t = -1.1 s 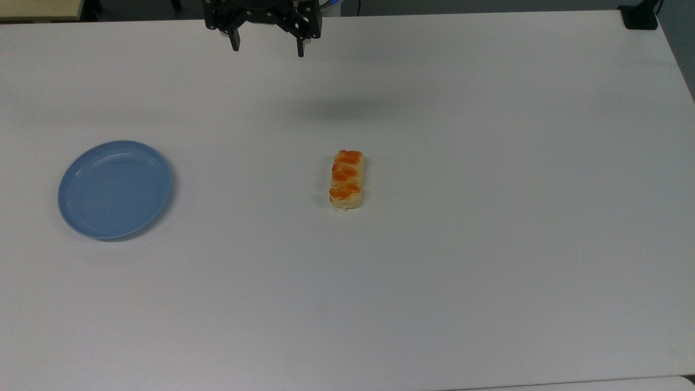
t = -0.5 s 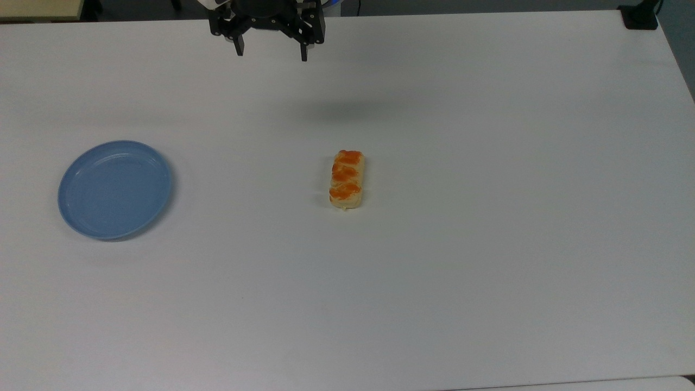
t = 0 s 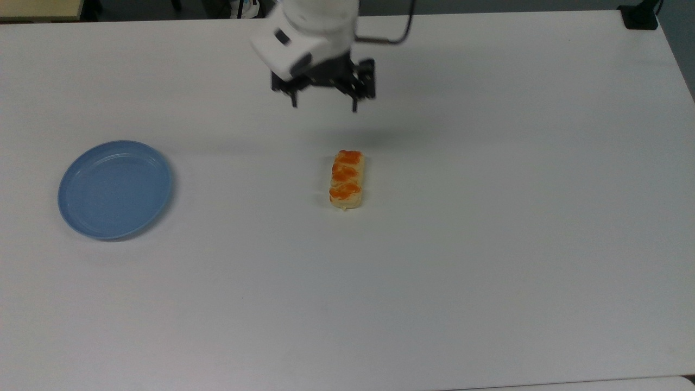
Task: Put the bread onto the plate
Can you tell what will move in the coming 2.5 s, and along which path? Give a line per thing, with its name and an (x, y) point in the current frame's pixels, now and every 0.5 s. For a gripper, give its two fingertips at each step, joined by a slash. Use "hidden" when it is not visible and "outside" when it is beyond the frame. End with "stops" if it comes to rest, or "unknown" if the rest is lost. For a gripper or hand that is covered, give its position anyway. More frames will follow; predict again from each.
toasted bread roll: (347, 179) (347, 179) (344, 180) (293, 181) (168, 181) (123, 195)
gripper: (296, 102)/(351, 106) (330, 169)/(378, 173) (331, 183)/(364, 186) (291, 183)/(317, 188) (137, 180)/(164, 189) (112, 194)/(144, 207)

